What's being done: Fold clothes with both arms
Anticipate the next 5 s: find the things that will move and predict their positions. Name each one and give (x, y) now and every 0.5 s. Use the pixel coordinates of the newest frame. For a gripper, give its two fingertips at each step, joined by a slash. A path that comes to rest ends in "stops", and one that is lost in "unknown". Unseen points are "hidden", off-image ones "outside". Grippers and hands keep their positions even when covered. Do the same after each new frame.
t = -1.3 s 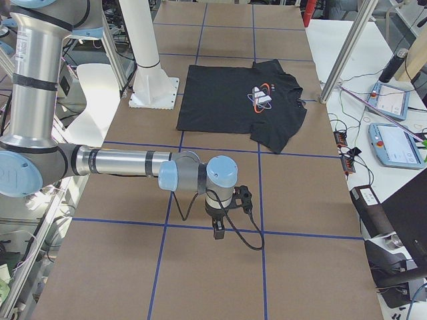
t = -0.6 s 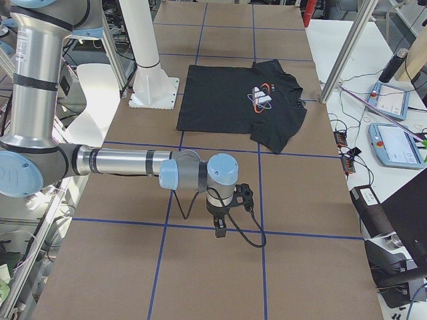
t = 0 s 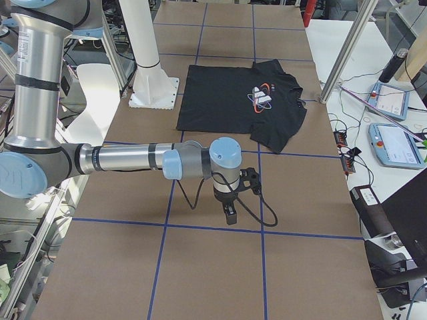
robot's left gripper: outside/(235, 0) outside outside stops
robot's right gripper: (222, 201)/(228, 223) (243, 185)/(254, 205) (268, 164)/(278, 183) (274, 138)/(280, 155) (278, 141)/(283, 156) (277, 140)/(280, 154) (276, 143)/(278, 155) (276, 146)/(278, 154) (278, 149)/(278, 149) (279, 145)/(279, 145) (278, 141)/(280, 148)

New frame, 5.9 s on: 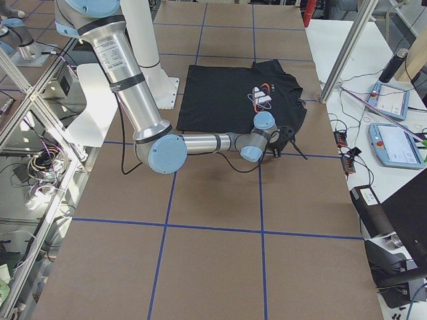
robot's left gripper: outside outside outside outside outside outside outside outside/(263, 3) (278, 20)/(273, 26) (280, 41)/(277, 48) (279, 53)/(279, 60)
robot's right gripper: (277, 148)/(279, 156) (278, 149)/(279, 155) (280, 149)/(280, 149) (283, 126)/(283, 127) (283, 104)/(283, 104) (278, 102)/(278, 102) (274, 100)/(274, 105) (278, 93)/(278, 105) (274, 109)/(277, 123) (268, 136)/(274, 152) (265, 144)/(272, 162)

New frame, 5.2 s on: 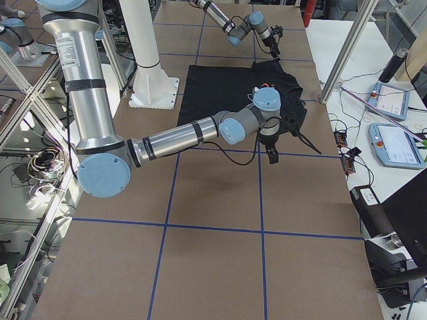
robot's left gripper: (279, 55)/(278, 62) (278, 59)/(277, 63) (277, 59)/(277, 63) (277, 60)/(277, 63) (277, 61)/(277, 62) (278, 60)/(278, 60) (279, 56)/(279, 56) (273, 60)/(273, 60) (271, 73)/(271, 73) (274, 78)/(274, 78) (272, 74)/(273, 78)

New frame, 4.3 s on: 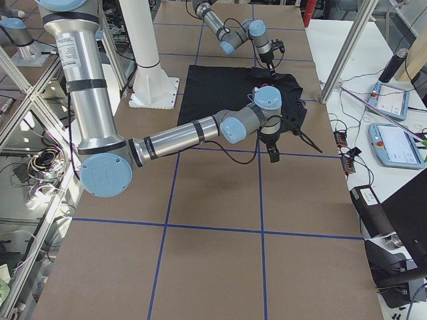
robot's left gripper: (274, 78)/(274, 78) (274, 77)/(274, 80) (266, 63)/(265, 69) (245, 53)/(242, 58) (222, 56)/(219, 60) (203, 60)/(201, 65) (197, 62)/(194, 67) (195, 64)/(193, 70) (194, 67)/(192, 70) stops
robot's right gripper: (266, 143)/(273, 161) (266, 143)/(273, 160) (263, 128)/(268, 145) (241, 105)/(241, 120) (214, 102)/(211, 116) (195, 106)/(192, 119) stops

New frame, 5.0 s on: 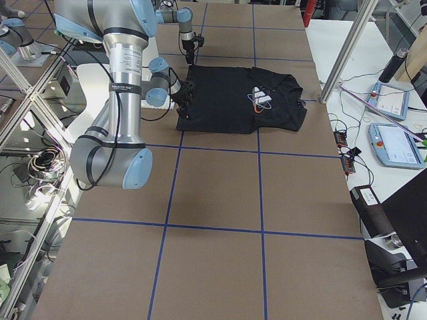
robot's left gripper: (193, 67)/(192, 70) (192, 69)/(192, 69) (192, 68)/(192, 69) (192, 68)/(192, 68) (192, 68)/(192, 68) (192, 68)/(192, 68) (192, 68)/(192, 68) (192, 68)/(192, 68) (191, 68)/(191, 68) (189, 63)/(189, 63) (193, 49)/(193, 49)
robot's right gripper: (192, 106)/(190, 119) (192, 106)/(189, 119) (187, 111)/(185, 124) (183, 119)/(181, 131) (182, 123)/(181, 130) (181, 125)/(181, 131) (181, 126)/(180, 130) (180, 126)/(180, 130) (180, 127)/(180, 128) (183, 121)/(183, 122) (194, 110)/(194, 111)

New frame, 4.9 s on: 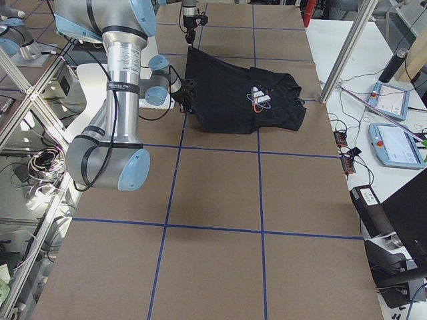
black printed t-shirt: (240, 97) (234, 93) (228, 89) (228, 90) (235, 94) (242, 95) (248, 95) (252, 95) stops
robot's left gripper: (191, 52)/(191, 52) (196, 43)/(196, 43) (189, 34)/(189, 34) (191, 40)/(191, 40) (217, 52)/(217, 52) (237, 46)/(237, 46) (253, 45)/(253, 45) (266, 47)/(266, 47) (274, 57)/(274, 58) (276, 64)/(276, 64) (277, 64)/(277, 64)
robot's right gripper: (192, 114)/(192, 114) (192, 99)/(191, 99) (175, 91)/(175, 92) (180, 88)/(180, 89) (211, 89)/(211, 90) (235, 93)/(234, 93) (256, 93)/(256, 93) (274, 97)/(274, 97) (281, 105)/(281, 105) (281, 116)/(281, 117) (282, 121)/(282, 121)

